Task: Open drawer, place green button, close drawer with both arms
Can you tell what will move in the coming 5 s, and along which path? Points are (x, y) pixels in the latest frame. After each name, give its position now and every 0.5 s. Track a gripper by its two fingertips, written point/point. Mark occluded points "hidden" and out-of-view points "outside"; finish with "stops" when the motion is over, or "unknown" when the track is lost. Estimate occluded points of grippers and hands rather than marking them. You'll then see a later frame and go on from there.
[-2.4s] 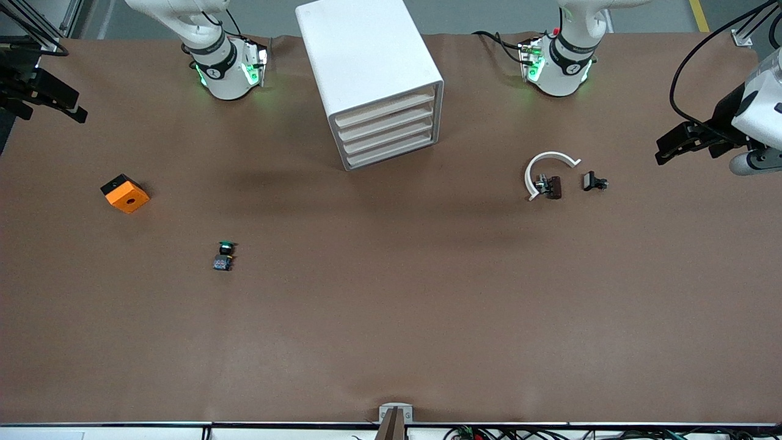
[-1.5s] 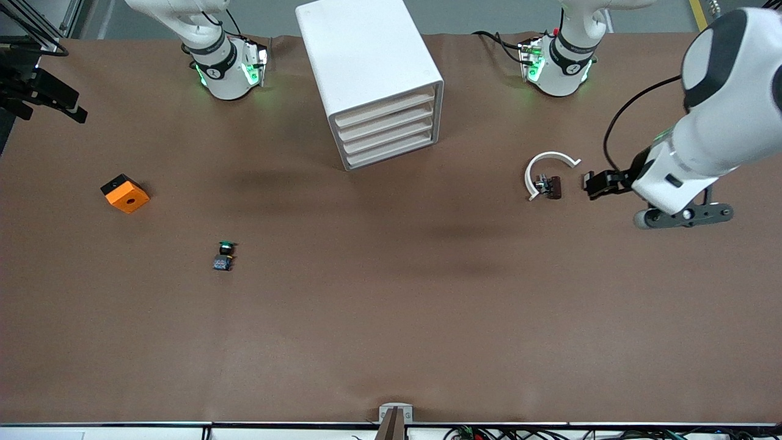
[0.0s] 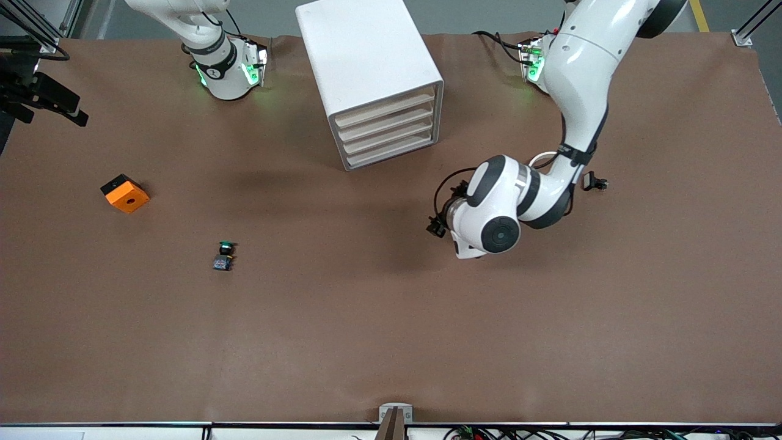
white drawer: (378, 108) (378, 108) (378, 108) (378, 108) (378, 108) (378, 108) (378, 108) (378, 108) (382, 118) (393, 139) (401, 156)
robot's left gripper: (430, 216)/(449, 189) (399, 194)/(409, 163) (393, 180)/(400, 150) (395, 183)/(398, 153) (398, 176)/(397, 148) (396, 162)/(394, 140) (390, 148)/(389, 131) (385, 133)/(384, 130) (392, 146)/(391, 144) (400, 165)/(400, 163) (409, 182)/(409, 179)
robot's right gripper: (35, 119)/(85, 122) (61, 154)/(108, 156) (74, 164)/(120, 166) (117, 191)/(156, 192) (159, 203)/(192, 207) (192, 218)/(224, 221) (213, 244)/(243, 246) (187, 255)/(217, 259) (200, 251)/(229, 257) (209, 255)/(237, 261) (213, 258)/(236, 263)

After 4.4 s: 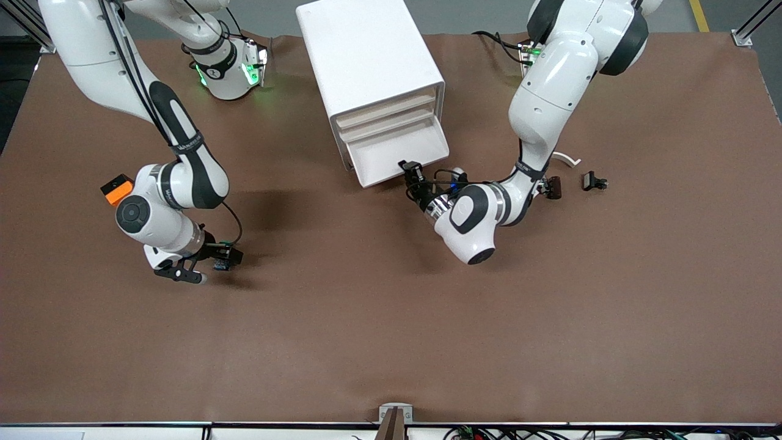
green push button: (225, 255) (225, 255) (225, 251) (259, 232) (320, 197) (381, 159) (412, 168) (422, 172) stops
white drawer: (392, 137) (400, 154) (403, 163) stops
robot's left gripper: (399, 163)/(399, 161) (408, 180)/(408, 177) (422, 206)/(422, 191) (440, 233)/(440, 203) (480, 261)/(483, 224) (530, 268)/(544, 230) (557, 251)/(587, 220) (564, 234)/(601, 214) (559, 225)/(596, 210) (543, 220)/(583, 208) (539, 215)/(578, 202)
robot's right gripper: (208, 254)/(237, 260) (211, 258)/(237, 263) (219, 258)/(231, 261) (244, 233)/(256, 241) (330, 193)/(339, 204) (388, 149)/(395, 161) (405, 168)/(410, 181) (416, 171)/(420, 184) (420, 163)/(424, 176) (418, 166)/(421, 179) (413, 159)/(422, 187)

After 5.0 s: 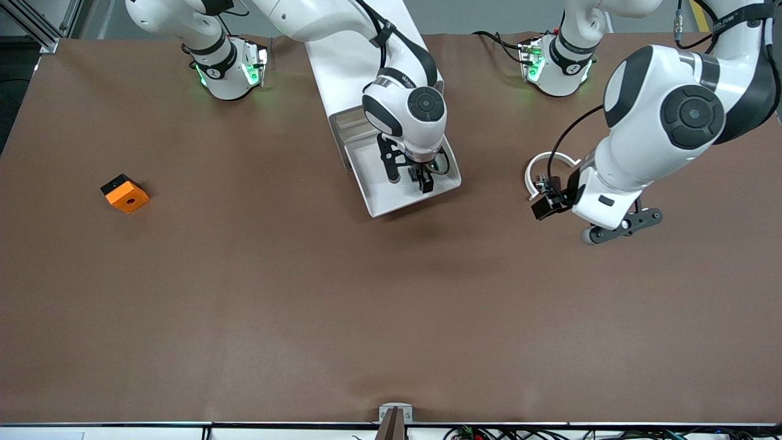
green push button: (423, 170) (423, 170) (423, 170) (423, 170) (423, 170) (423, 170) (418, 163) (412, 149) hidden hidden hidden
white drawer: (402, 165) (402, 165) (402, 165) (402, 165) (402, 165) (402, 165) (396, 157) (390, 143) (385, 130) (381, 117) (378, 108)
robot's left gripper: (538, 215)/(577, 202) (514, 208)/(552, 192) (501, 215)/(539, 200) (468, 233)/(501, 216) (443, 244)/(475, 231) (419, 222)/(452, 218) (406, 199)/(437, 194) (396, 188)/(427, 182) (381, 168)/(411, 164) (372, 154)/(402, 151) (375, 165)/(405, 160)
robot's right gripper: (413, 159)/(422, 187) (411, 162)/(425, 190) (396, 176)/(417, 202) (345, 203)/(374, 225) (257, 231)/(293, 247) (145, 232)/(187, 236) (40, 200)/(90, 203) (35, 191)/(85, 194) (27, 168)/(79, 172) (22, 148)/(76, 151) (39, 143)/(91, 148)

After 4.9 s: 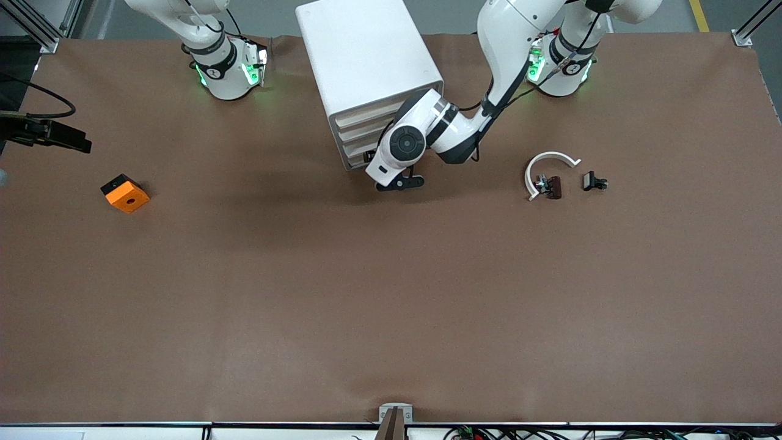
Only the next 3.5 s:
robot's left gripper: (373, 157)/(403, 153) (412, 211)/(443, 201) (502, 260)/(533, 243) (585, 267)/(623, 254) (639, 231)/(685, 224) (649, 169)/(701, 161) (676, 147)/(728, 141) (665, 137)/(717, 131)
robot's right gripper: (35, 141)/(88, 147) (31, 140)/(85, 143) (44, 132)/(94, 135) (35, 122)/(87, 125) stops

